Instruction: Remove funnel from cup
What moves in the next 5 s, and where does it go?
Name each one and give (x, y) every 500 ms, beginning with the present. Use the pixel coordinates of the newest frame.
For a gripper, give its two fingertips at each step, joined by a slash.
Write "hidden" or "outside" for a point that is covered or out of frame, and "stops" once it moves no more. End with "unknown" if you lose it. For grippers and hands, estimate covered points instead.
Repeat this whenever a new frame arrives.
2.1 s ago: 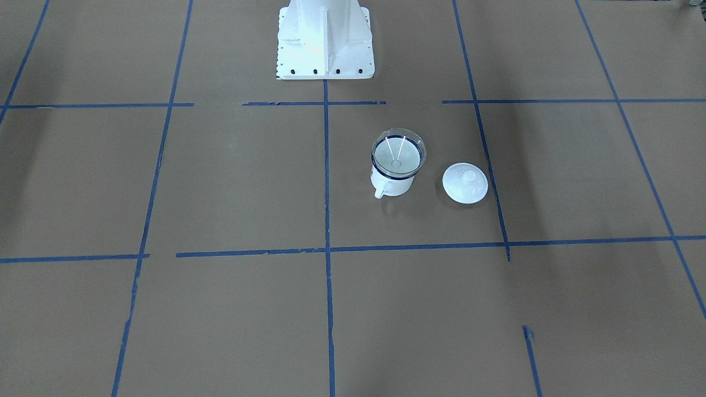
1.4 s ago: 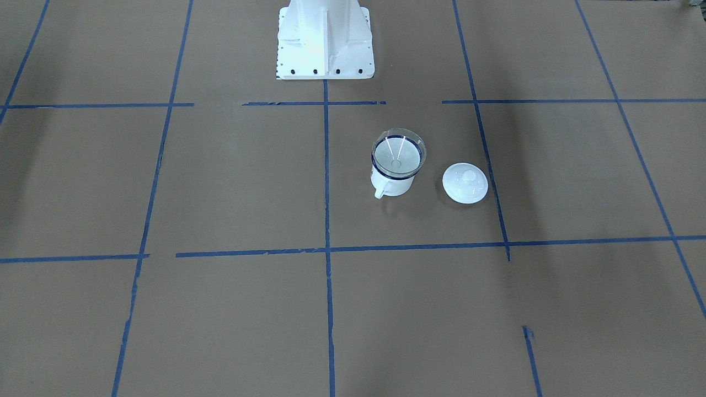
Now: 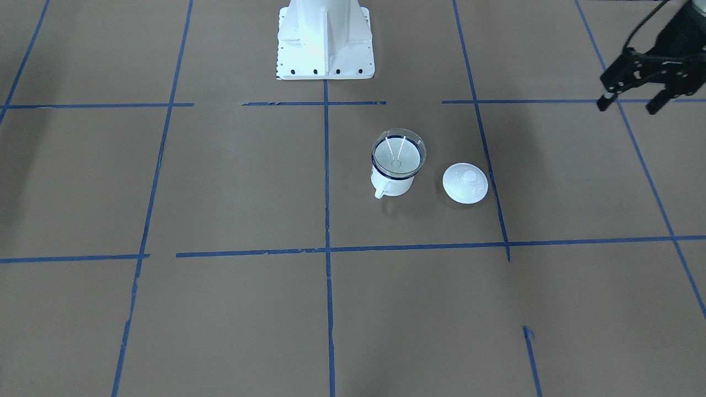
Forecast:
clear plastic funnel: (398, 154) (398, 154) (398, 154) (398, 154) (398, 154) (398, 154) (398, 154) (398, 153) (401, 149) (406, 142) (412, 135)
robot's left gripper: (647, 112)/(600, 109) (534, 127)/(488, 123) (464, 140)/(422, 139) (442, 147)/(404, 147) (435, 153)/(410, 153) (425, 156)/(415, 156) (422, 155)/(418, 155) (422, 156)/(420, 156) (425, 156)/(423, 156) (424, 148)/(422, 148) (447, 136)/(444, 135)

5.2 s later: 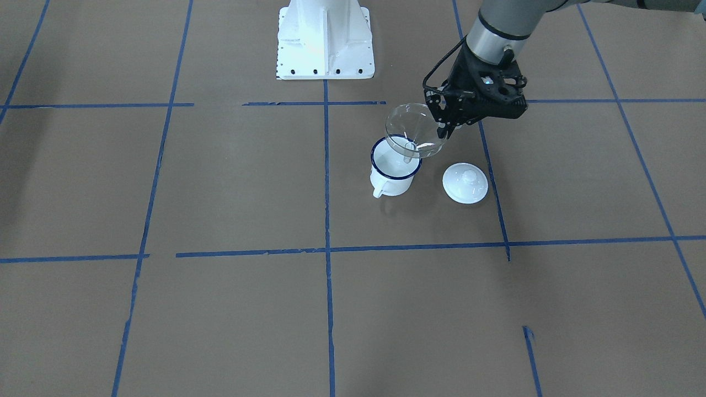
clear plastic funnel: (415, 132) (430, 186) (444, 224) (457, 251) (469, 278) (477, 292) (479, 293) (481, 294) stops
robot's left gripper: (455, 131)/(452, 131) (461, 187)/(459, 186) (488, 255)/(486, 254) (508, 298)/(506, 298) (506, 291)/(503, 290) (507, 290)/(505, 290) (509, 291)/(507, 291) (509, 291)/(506, 291) (512, 291)/(502, 290) (524, 287)/(488, 286) (523, 274)/(475, 266)

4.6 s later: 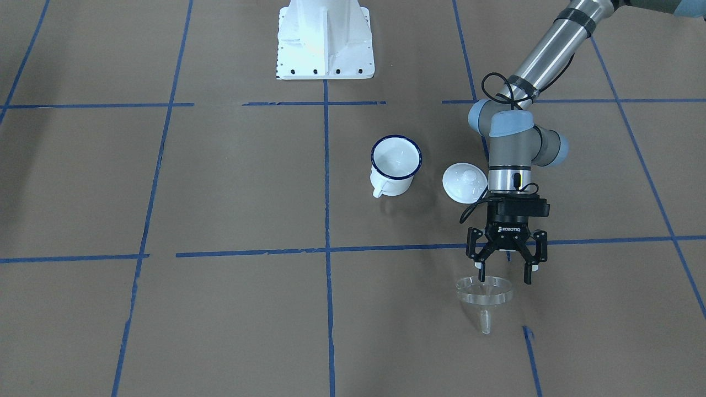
robot's left gripper: (526, 284)/(483, 282) (526, 267)/(478, 256) (540, 235)/(493, 221) (526, 205)/(483, 196) (505, 196)/(465, 194) (495, 192)/(458, 190) (491, 187)/(458, 187) (486, 182)/(457, 182) (484, 179)/(460, 179) stops

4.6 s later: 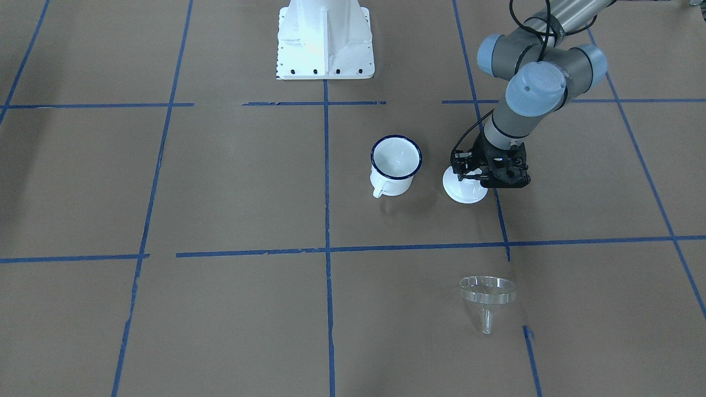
white round lid: (464, 183) (464, 183) (464, 182) (462, 170) (456, 144) (431, 142) (400, 147) (395, 151) stops
robot's left gripper: (482, 178)/(460, 178) (480, 179)/(461, 179) (475, 178)/(461, 178) (473, 165)/(459, 164) (473, 137)/(457, 137) (430, 117)/(415, 118) (404, 137)/(389, 139) (404, 144)/(389, 145) stops

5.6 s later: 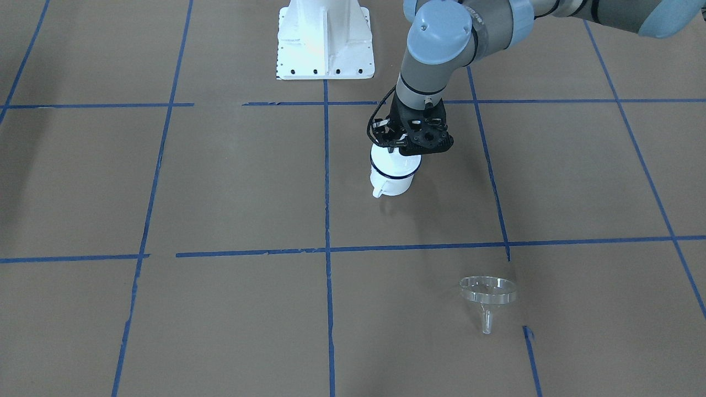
robot's left gripper: (406, 149)/(391, 151) (413, 147)/(384, 150) (418, 143)/(379, 147) (425, 131)/(383, 132) (482, 134)/(435, 130) (601, 168)/(546, 159) outside/(654, 199) outside outside outside outside

